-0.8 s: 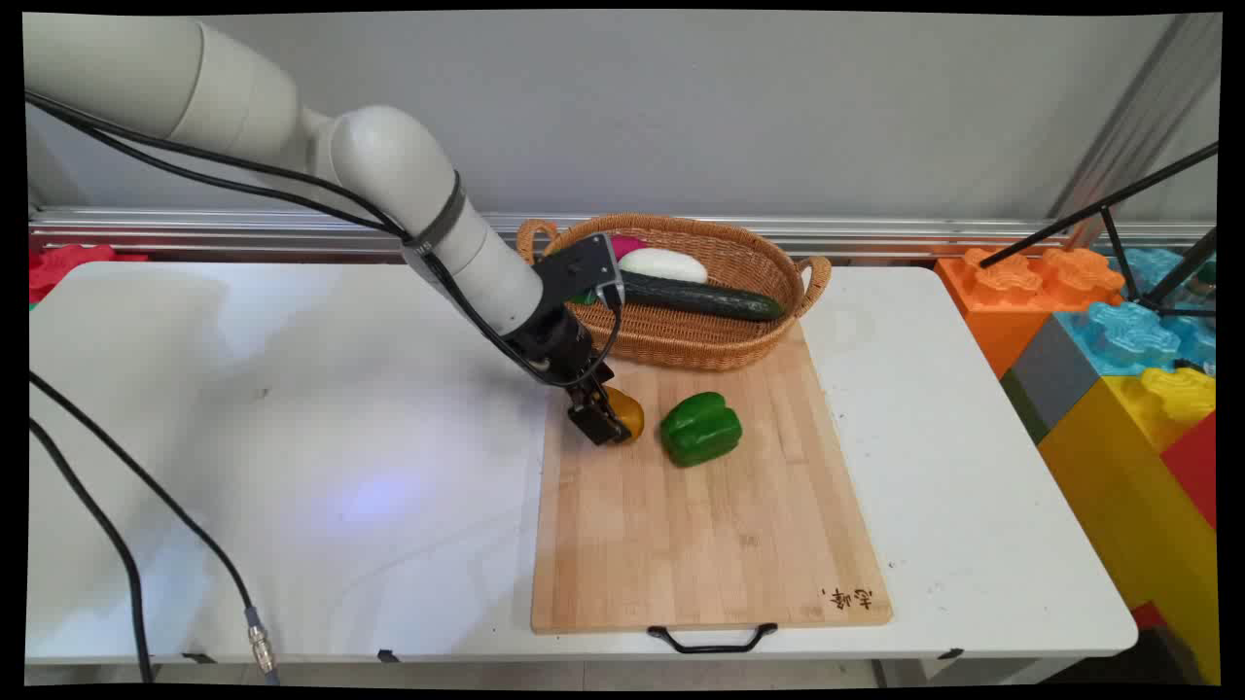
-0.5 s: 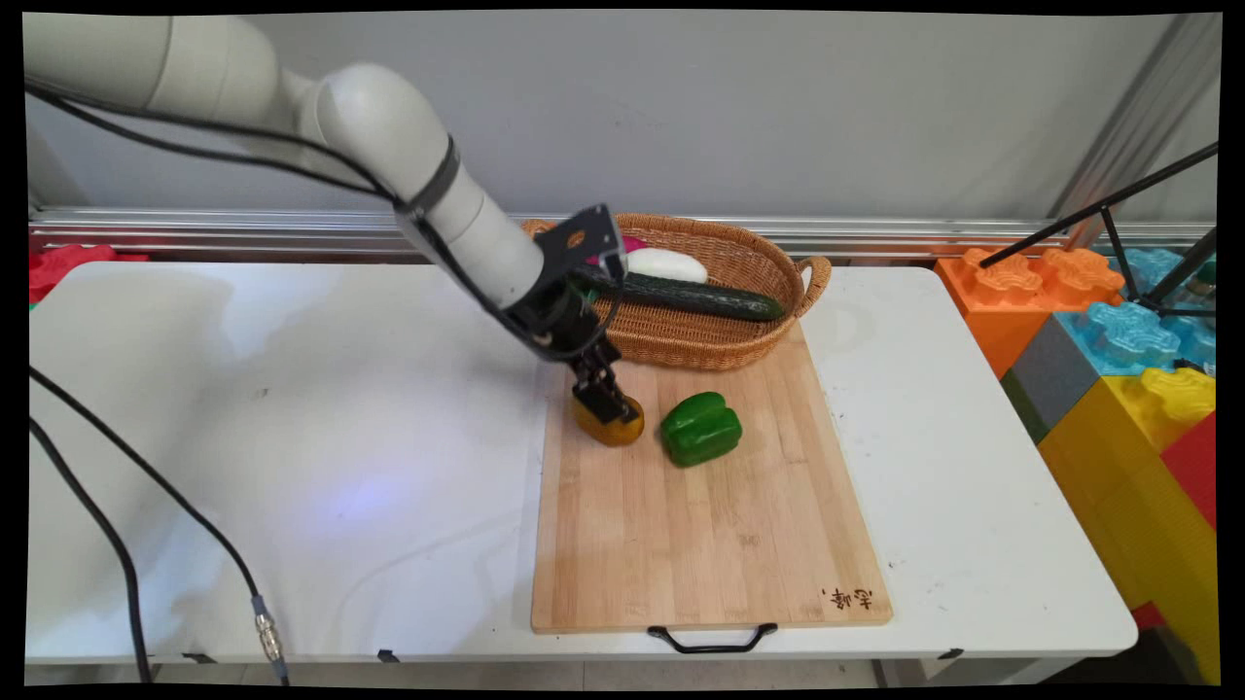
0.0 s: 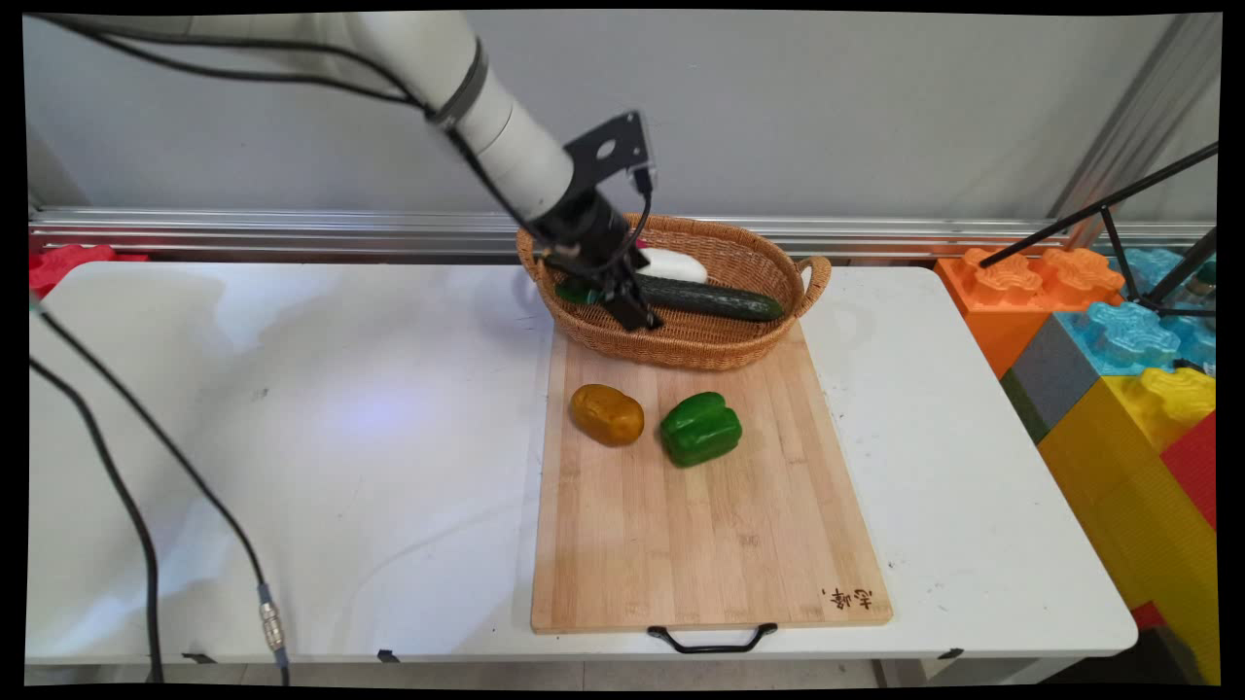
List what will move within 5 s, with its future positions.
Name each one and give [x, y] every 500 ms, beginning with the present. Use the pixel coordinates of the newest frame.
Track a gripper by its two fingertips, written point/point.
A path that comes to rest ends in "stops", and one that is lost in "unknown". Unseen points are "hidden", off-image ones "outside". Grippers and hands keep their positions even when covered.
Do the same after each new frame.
dark green cucumber: [665, 292] [665, 292] [665, 292] [665, 292] [665, 287] [663, 279] [672, 283] [680, 287] [667, 379] [658, 472] [670, 512]
black robot gripper: [634, 329]/[656, 321] [659, 315]/[674, 300] [677, 316]/[687, 291] [684, 319]/[693, 291] [687, 311]/[694, 286] [687, 300]/[693, 279] [698, 302]/[703, 281] [709, 305]/[715, 284] [703, 400]/[709, 375] [697, 495]/[703, 468] [705, 543]/[712, 509]

